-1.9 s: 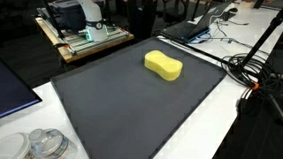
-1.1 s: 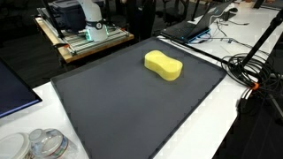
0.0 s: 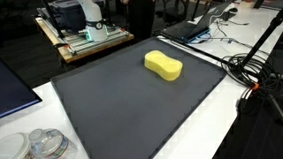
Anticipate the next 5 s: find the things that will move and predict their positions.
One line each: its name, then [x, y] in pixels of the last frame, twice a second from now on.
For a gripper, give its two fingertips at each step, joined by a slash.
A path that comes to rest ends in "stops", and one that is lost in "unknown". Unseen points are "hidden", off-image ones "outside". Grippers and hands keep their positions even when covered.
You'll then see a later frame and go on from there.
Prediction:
gripper: [158, 1]/[166, 2] [168, 2]/[176, 5] [175, 10]/[182, 14] [171, 12]/[178, 16] [162, 11]/[169, 14] [152, 14]/[158, 12] [136, 21]/[144, 16] [121, 27]/[132, 20] [122, 32]/[135, 24] [132, 41]/[144, 31] [133, 41]/[145, 31]

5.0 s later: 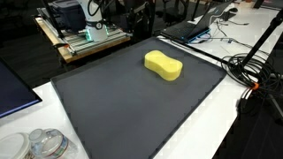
gripper: [133, 41]/[145, 31] [153, 41]/[159, 32] [185, 40]/[180, 31] [202, 42]/[188, 32] [207, 45]/[190, 37] [205, 45]/[188, 37] [210, 42]/[192, 35] [215, 35]/[198, 29] [221, 31]/[206, 27] [199, 18]/[191, 15] [180, 16]/[177, 12]

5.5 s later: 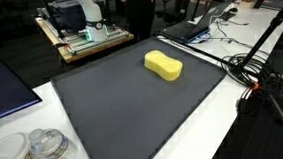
gripper: [180, 17]/[177, 13] [180, 38]/[178, 32] [166, 53]/[169, 46] [159, 59]/[167, 54] [158, 62]/[167, 58] [159, 64]/[168, 59] [159, 65]/[168, 60] [160, 66]/[168, 62] [161, 66]/[165, 64] [162, 63]/[162, 63] [162, 52]/[162, 52]

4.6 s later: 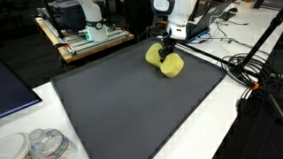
gripper: [162, 62]/[162, 62] [162, 49]/[162, 49] [161, 36]/[161, 36] [161, 35]/[161, 35] [161, 35]/[165, 34] [161, 34]/[169, 31] [165, 25]/[170, 24] [173, 15]/[175, 18] [178, 18]/[177, 21] [177, 21]/[173, 23] [173, 23]/[168, 24]

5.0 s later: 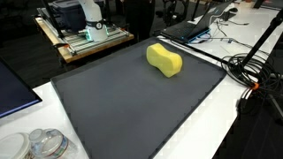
gripper: [173, 23]/[168, 24] [160, 23]/[159, 22] [147, 27]/[149, 22] [130, 32]/[137, 24] [128, 32]/[136, 24] [127, 32]/[135, 21] [133, 44]/[141, 30] [144, 56]/[151, 40] [162, 63]/[165, 47] [189, 57]/[183, 43] [206, 45]/[195, 34]

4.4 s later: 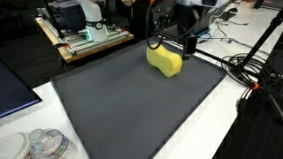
yellow sponge: [164, 60] [164, 60] [164, 60] [164, 60] [164, 60] [164, 60] [164, 60] [164, 60] [164, 56] [162, 50] [159, 41]
gripper: [183, 60]/[179, 45] [205, 47]/[194, 36] [205, 41]/[197, 29] [191, 37]/[192, 28] [167, 41]/[176, 35] [154, 43]/[164, 41] [153, 44]/[162, 42] [152, 51]/[161, 48] [153, 56]/[158, 54] [154, 53]/[156, 52] [146, 37]/[148, 36]

